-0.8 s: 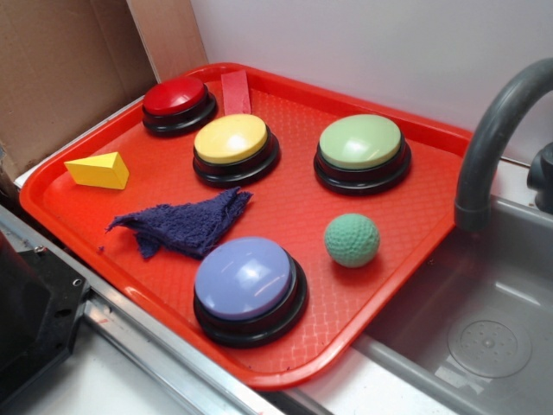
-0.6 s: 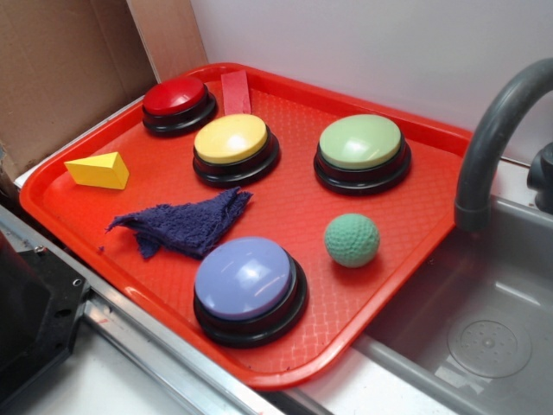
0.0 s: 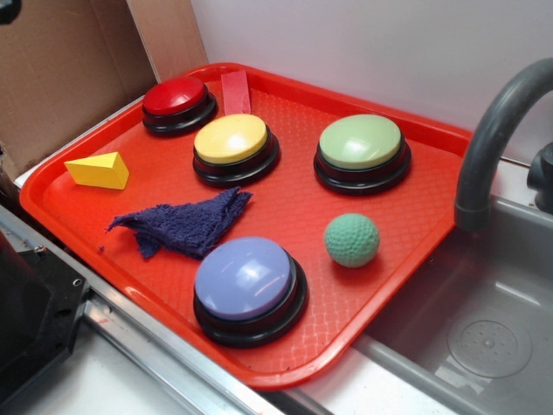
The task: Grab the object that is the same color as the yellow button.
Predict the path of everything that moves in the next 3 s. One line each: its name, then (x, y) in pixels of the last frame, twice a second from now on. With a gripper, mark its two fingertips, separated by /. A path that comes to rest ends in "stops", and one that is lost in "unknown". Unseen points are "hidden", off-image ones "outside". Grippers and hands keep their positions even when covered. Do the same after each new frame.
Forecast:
yellow triangular block: (100, 171) (100, 171) (100, 171) (100, 171) (99, 171) (100, 168) (105, 159)
robot's right gripper: outside/(11, 8) (10, 31)/(17, 57) (40, 94)/(47, 125) (75, 125)/(82, 163) (88, 143)/(93, 180) (91, 171)/(96, 197) (95, 164)/(100, 178)

